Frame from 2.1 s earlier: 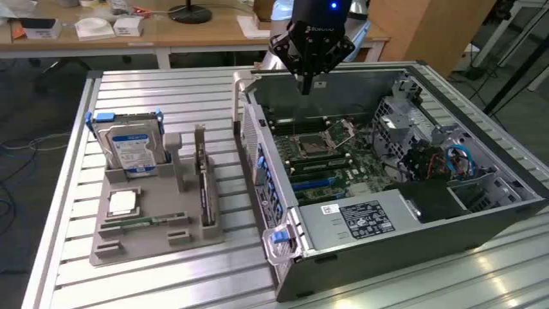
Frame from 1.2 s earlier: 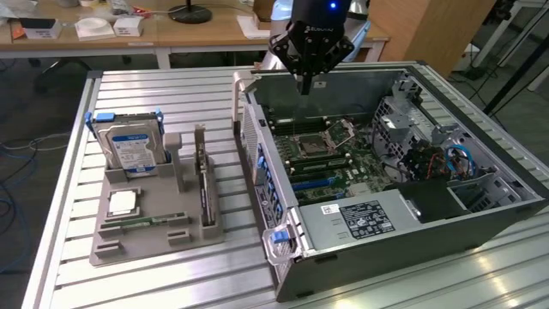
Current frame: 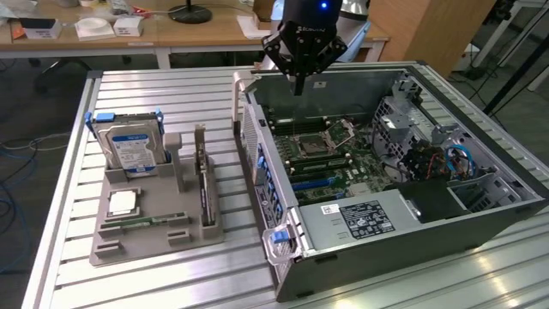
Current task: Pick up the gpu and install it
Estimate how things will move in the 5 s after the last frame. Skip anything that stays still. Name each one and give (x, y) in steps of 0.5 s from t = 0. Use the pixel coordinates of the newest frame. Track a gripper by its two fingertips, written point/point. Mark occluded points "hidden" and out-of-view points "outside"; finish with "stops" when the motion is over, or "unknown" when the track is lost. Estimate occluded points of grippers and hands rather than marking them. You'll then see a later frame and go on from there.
gripper: (296, 93)/(296, 93) (292, 94)/(292, 94) (289, 94)/(288, 94) (285, 95)/(285, 95) (282, 95)/(282, 95) (278, 96)/(278, 96) (275, 96)/(274, 96) (271, 97)/(270, 97) (267, 97)/(266, 97) (263, 98)/(262, 98) (259, 98)/(259, 98)

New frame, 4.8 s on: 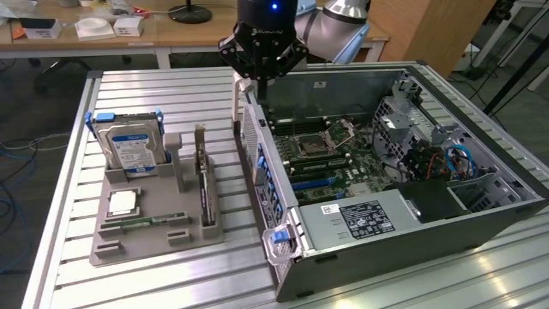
gripper: (260, 98)/(260, 98) (257, 99)/(256, 99) (253, 99)/(253, 99) (249, 100)/(249, 100) (246, 100)/(245, 100) (242, 101)/(242, 101) (239, 101)/(238, 101) (236, 103)/(236, 103) (233, 105)/(233, 105) (230, 106)/(230, 106) (227, 108)/(227, 108)

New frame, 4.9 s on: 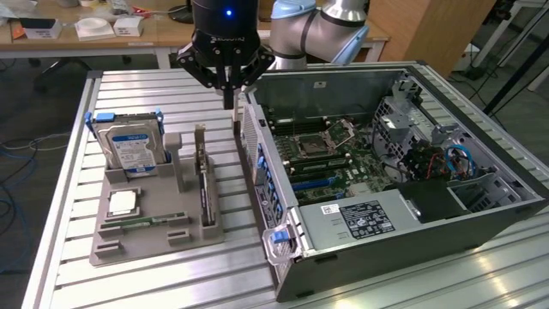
gripper: (228, 108)/(228, 108) (225, 110)/(225, 110) (222, 112)/(222, 112) (219, 113)/(219, 113) (216, 114)/(216, 114) (214, 115)/(213, 115) (213, 115)/(212, 115) (212, 115)/(212, 115) (211, 117)/(210, 117) (208, 119)/(208, 119) (205, 120)/(204, 120)

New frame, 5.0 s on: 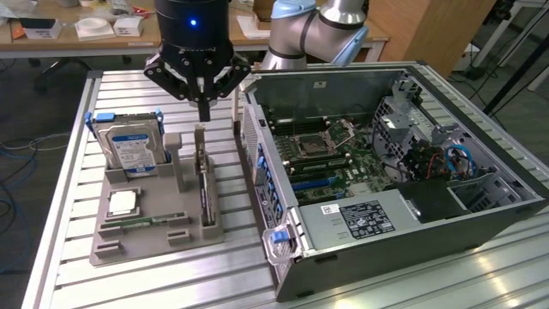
gripper: (205, 120)/(204, 120) (201, 121)/(201, 121) (198, 121)/(197, 121) (195, 122)/(195, 122) (194, 122)/(194, 122) (194, 122)/(194, 122) (194, 122)/(194, 122) (194, 122)/(194, 122) (198, 122)/(190, 122) (205, 121)/(183, 122) (209, 120)/(178, 122)

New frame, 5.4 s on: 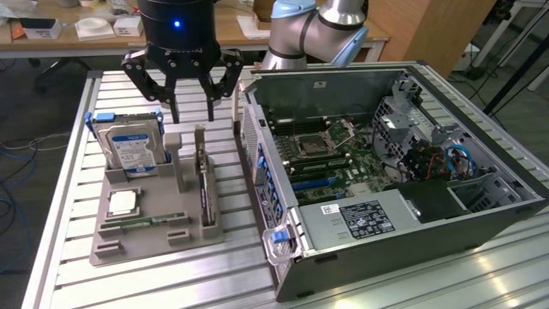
gripper: (209, 120)/(178, 122) (209, 121)/(179, 123) (209, 123)/(179, 125) (209, 125)/(179, 127) (210, 126)/(179, 128) (210, 128)/(180, 130) (210, 129)/(180, 131) stops

